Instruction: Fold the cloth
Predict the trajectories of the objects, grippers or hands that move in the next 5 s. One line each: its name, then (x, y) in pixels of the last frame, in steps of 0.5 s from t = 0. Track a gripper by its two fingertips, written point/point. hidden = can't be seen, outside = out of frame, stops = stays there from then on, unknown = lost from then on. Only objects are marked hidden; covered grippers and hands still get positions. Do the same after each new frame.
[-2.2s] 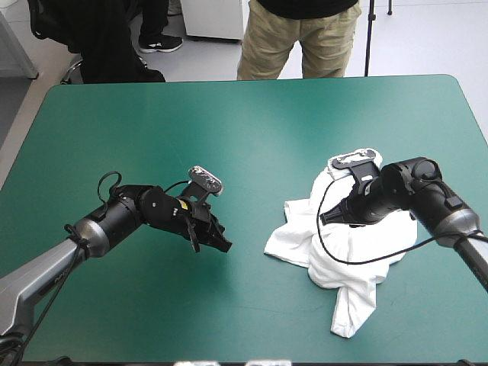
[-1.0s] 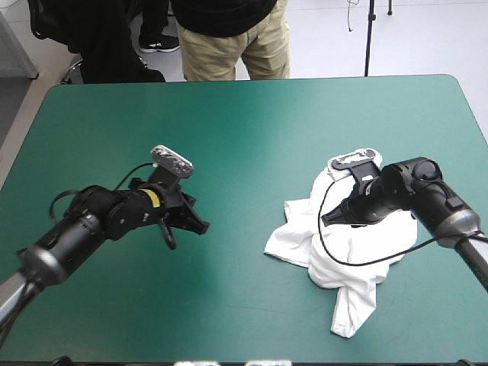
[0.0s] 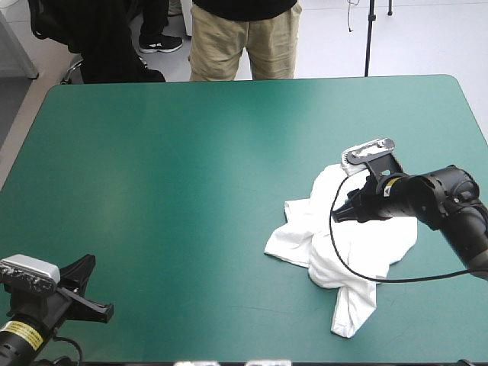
white T-shirt: (348, 241) (347, 240) (346, 240) (317, 245) (244, 258) (212, 264) stops
left gripper: (65, 273)/(93, 257) (68, 275)/(95, 259) (71, 276)/(98, 261) (67, 275)/(93, 260) (49, 270)/(78, 254) (54, 270)/(82, 253) (74, 273)/(101, 257) (90, 261)/(113, 250) (106, 249)/(124, 242) (122, 236)/(136, 234) (123, 236)/(129, 234)
right gripper: (360, 221)/(349, 194) (352, 219)/(344, 200) (344, 216)/(339, 207) (303, 224)/(300, 220) (210, 249)/(206, 245) (192, 232)/(183, 222) (231, 183)/(213, 162) (255, 194)/(236, 172) (278, 207)/(260, 184) (302, 219)/(283, 197) (338, 227)/(321, 202)

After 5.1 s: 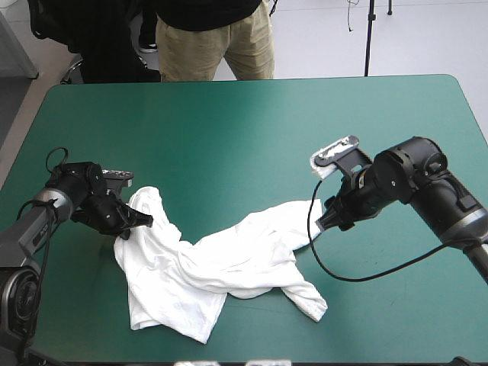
white T-shirt: (212, 264) (212, 264) (214, 237) (218, 172) (226, 136) (243, 197) (240, 227) (242, 217) stops
left gripper: (124, 236)/(128, 234) (124, 236)/(129, 234) (109, 206)/(113, 204) (70, 130)/(75, 129) (40, 72)/(45, 70) outside (108, 165)/(112, 162) (129, 150)/(133, 147) (130, 153)/(139, 144) (120, 184)/(134, 166) (109, 244)/(125, 223)
right gripper: (345, 228)/(328, 203) (319, 227)/(310, 212) (320, 195)/(315, 188) (359, 120)/(354, 113) (410, 61)/(406, 55) (462, 80)/(457, 73) (346, 171)/(343, 166) (349, 151)/(346, 147) (350, 150)/(343, 138) (355, 161)/(344, 138) (371, 175)/(359, 147)

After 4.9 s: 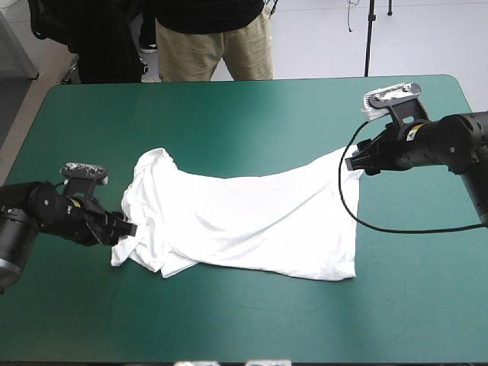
white T-shirt: (242, 216) (242, 216) (242, 216) (242, 215) (241, 214) (240, 213) (217, 179) (250, 140) (235, 190) (229, 218) (237, 212)
left gripper: (109, 241)/(125, 218) (110, 253)/(126, 235) (113, 258)/(123, 248) (114, 254)/(119, 250) (112, 251)/(117, 247) (110, 248)/(114, 245) (78, 127)/(82, 124) outside outside (88, 82)/(93, 79) (147, 111)/(150, 109)
right gripper: (371, 173)/(359, 145) (371, 182)/(359, 154) (368, 204)/(356, 177) (362, 235)/(351, 213) (355, 248)/(348, 234) (349, 261)/(345, 255) (392, 143)/(389, 137) (486, 42)/(486, 35) outside (364, 106)/(360, 101) (346, 115)/(343, 111)

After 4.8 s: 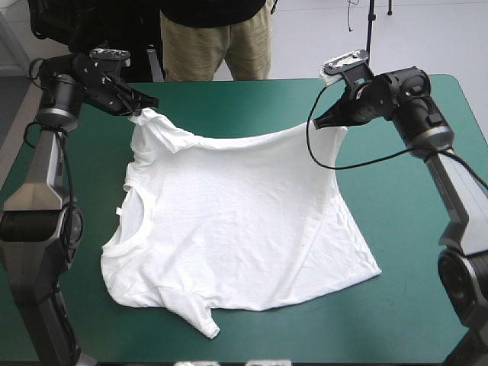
white T-shirt: (233, 217) (241, 209) (243, 208) (243, 208) (243, 208) (243, 208) (230, 206) (202, 201) (174, 196) (160, 194) (160, 194)
left gripper: (135, 113)/(139, 111) (153, 111)/(159, 108) (150, 113)/(163, 104) (136, 115)/(150, 107) (120, 215)/(135, 197) (118, 265)/(133, 244) (113, 248)/(124, 233) (86, 215)/(94, 204) (59, 181)/(64, 176) (70, 175)/(76, 166) (119, 196)/(128, 174)
right gripper: (340, 122)/(337, 118) (349, 111)/(345, 105) (344, 112)/(335, 94) (375, 98)/(364, 75) (380, 129)/(368, 103) (379, 150)/(366, 121) (374, 156)/(362, 126) (374, 156)/(362, 125) (373, 156)/(362, 125) (376, 159)/(364, 131) (381, 166)/(369, 142)

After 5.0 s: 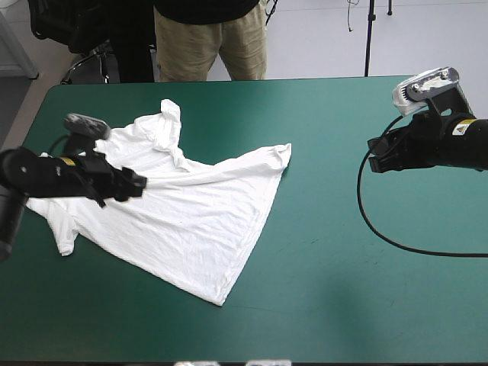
white T-shirt: (160, 194) (160, 194) (160, 194) (160, 194) (160, 194) (160, 194) (160, 194) (160, 194) (166, 193) (197, 151) (222, 131)
left gripper: (124, 198)/(133, 175) (192, 300)/(207, 293) (205, 306)/(217, 296) (216, 302)/(223, 295) (218, 282)/(222, 279) (219, 280)/(223, 277) (220, 279)/(224, 276) (220, 280)/(224, 277) (199, 296)/(204, 293) (160, 156)/(165, 153) (143, 63)/(149, 60)
right gripper: (381, 166)/(369, 143) (375, 163)/(362, 139) (375, 163)/(362, 139) (375, 164)/(362, 140) (381, 166)/(363, 139) (330, 157)/(317, 135) (297, 146)/(286, 129) (279, 160)/(275, 156) (297, 143)/(293, 140) (323, 67)/(318, 61) (340, 21)/(335, 15)

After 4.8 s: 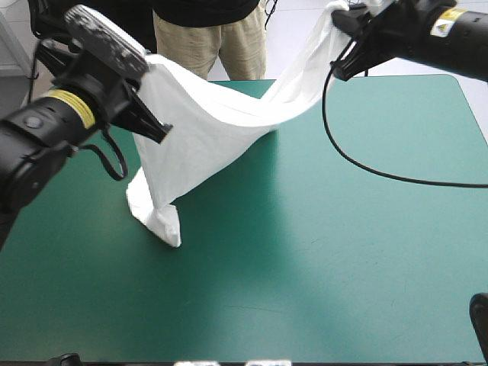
white T-shirt: (216, 126) (231, 137) (246, 149) (251, 132) (240, 67) (237, 107) (240, 145) (240, 176) (240, 203) (240, 210) (240, 210)
left gripper: (137, 73)/(143, 70) (152, 48)/(158, 45) (168, 23)/(173, 21) (170, 7)/(175, 4) (150, 4)/(155, 1) (153, 81)/(157, 78) (148, 186)/(152, 183) (141, 247)/(145, 244) (136, 294)/(141, 287) (135, 295)/(148, 270) (122, 229)/(135, 206)
right gripper: (338, 21)/(333, 15) (343, 20)/(338, 15) (348, 20)/(344, 14) (347, 19)/(343, 14) (338, 18)/(334, 14) (331, 105)/(328, 100) (344, 192)/(341, 187) (355, 247)/(352, 242) (366, 291)/(361, 283) (376, 293)/(363, 265) (369, 239)/(358, 217)

